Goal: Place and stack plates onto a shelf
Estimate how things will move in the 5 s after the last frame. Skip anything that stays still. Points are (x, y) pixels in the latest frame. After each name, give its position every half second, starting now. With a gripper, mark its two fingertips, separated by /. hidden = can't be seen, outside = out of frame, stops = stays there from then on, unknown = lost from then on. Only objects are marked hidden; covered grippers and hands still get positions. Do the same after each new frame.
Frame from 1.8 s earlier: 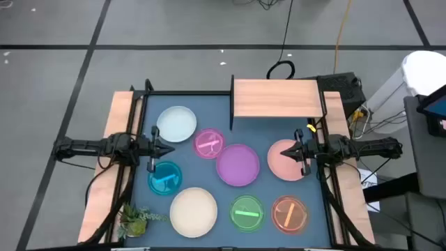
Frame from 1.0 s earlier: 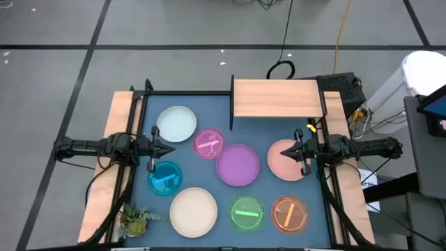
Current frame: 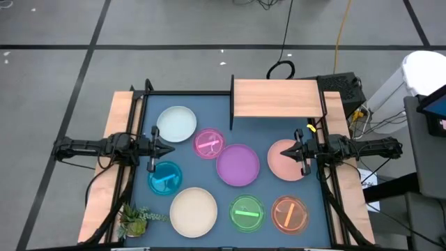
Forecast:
robot's left gripper: (176, 150)/(175, 151) (176, 150)/(175, 151) (176, 150)/(175, 151) (176, 150)/(175, 150) (176, 150)/(175, 150) (176, 150)/(175, 151) (175, 149)/(175, 150) (173, 146)/(173, 147) (165, 133)/(165, 134) (177, 126)/(177, 127) (193, 139)/(193, 140)
robot's right gripper: (279, 155)/(279, 155) (279, 154)/(279, 154) (279, 154)/(279, 154) (281, 146)/(281, 146) (271, 136)/(271, 136) (262, 134)/(262, 134) (258, 148)/(258, 148) (256, 162)/(256, 162) (256, 164)/(256, 164) (262, 164)/(262, 164) (265, 180)/(265, 180)

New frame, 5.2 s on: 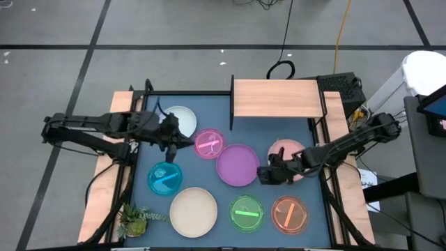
light pink plate: (289, 160) (289, 160) (289, 160) (289, 160) (289, 160) (291, 160) (292, 162) (289, 165) (285, 166) (279, 165) (275, 160)
robot's right gripper: (260, 184)/(260, 184) (269, 183)/(269, 183) (283, 179)/(284, 179) (279, 179)/(286, 176) (279, 181)/(283, 175) (280, 180)/(281, 178) (282, 179)/(282, 179) (279, 178)/(279, 178) (276, 175)/(276, 175) (269, 174)/(269, 174) (263, 172)/(263, 172)

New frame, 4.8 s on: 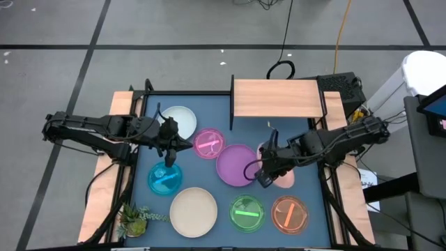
light pink plate: (276, 165) (272, 153) (270, 143) (263, 126) (260, 113) (258, 102) (256, 93) stops
robot's left gripper: (193, 145)/(193, 146) (193, 145)/(193, 146) (193, 145)/(193, 146) (195, 140)/(196, 140) (195, 135)/(195, 136) (193, 137)/(193, 138) (192, 134)/(192, 134) (191, 136)/(192, 137) (191, 132)/(191, 132) (191, 131)/(191, 131) (186, 133)/(187, 134)
robot's right gripper: (264, 174)/(264, 174) (262, 163)/(262, 163) (261, 156)/(261, 156) (261, 145)/(261, 145) (261, 127)/(261, 127) (265, 111)/(265, 111) (264, 113)/(264, 113) (264, 114)/(264, 114) (262, 114)/(262, 114) (258, 113)/(257, 110) (264, 109)/(265, 103)

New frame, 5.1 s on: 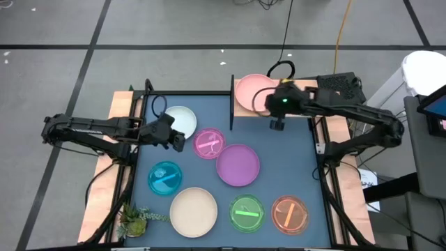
robot's left gripper: (184, 134)/(185, 134) (173, 153)/(173, 154) (166, 162)/(170, 165) (161, 164)/(166, 170) (163, 154)/(166, 161) (166, 154)/(168, 161) (167, 160)/(167, 167) (167, 160)/(167, 167) (167, 161)/(166, 169) (169, 159)/(168, 167) (173, 155)/(172, 162)
robot's right gripper: (266, 107)/(268, 102) (266, 117)/(268, 112) (263, 129)/(265, 125) (263, 139)/(265, 134) (261, 140)/(263, 136) (261, 140)/(263, 136) (261, 139)/(263, 134) (261, 138)/(263, 133) (259, 134)/(260, 129) stops

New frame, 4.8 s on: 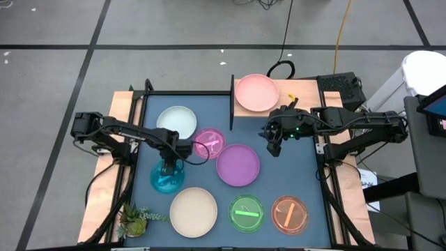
translucent blue plate: (167, 176) (170, 176) (174, 177) (177, 176) (181, 172) (189, 163) (197, 153) (210, 140) (222, 127) (230, 119) (246, 125)
robot's left gripper: (172, 157)/(171, 164) (172, 156)/(171, 163) (173, 160)/(173, 161) (176, 159)/(176, 159) (174, 157)/(174, 157) (176, 150)/(176, 150) (185, 140)/(185, 140) (199, 131)/(199, 131) (206, 122)/(206, 122) (214, 116)/(214, 116) (228, 123)/(228, 123)
robot's right gripper: (259, 134)/(260, 129) (259, 135)/(260, 130) (259, 134)/(260, 129) (259, 134)/(260, 129) (258, 133)/(260, 129) (254, 131)/(257, 128) (257, 133)/(262, 130) (259, 137)/(263, 135) (249, 129)/(252, 127) (263, 113)/(265, 112) (266, 116)/(270, 113)

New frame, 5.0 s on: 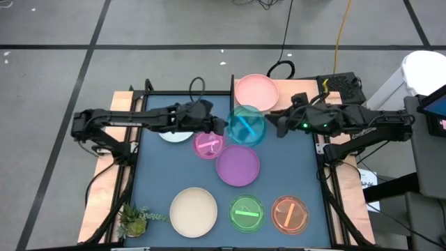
translucent blue plate: (246, 125) (247, 125) (247, 125) (248, 127) (250, 126) (252, 121) (260, 110) (272, 96) (280, 92) (289, 92) (305, 84)
robot's left gripper: (228, 123)/(228, 123) (229, 124)/(229, 124) (229, 122)/(229, 122) (229, 122)/(229, 122) (230, 130)/(232, 131) (224, 126)/(228, 128) (216, 114)/(220, 117) (214, 117)/(218, 120) (212, 119)/(217, 122) stops
robot's right gripper: (266, 116)/(270, 113) (263, 123)/(267, 117) (259, 127)/(262, 123) (261, 125)/(262, 124) (262, 125)/(262, 125) (266, 120)/(266, 120) (277, 107)/(277, 107) (288, 100)/(288, 100) (302, 98)/(302, 98) (298, 103)/(298, 103) (311, 98)/(311, 98)

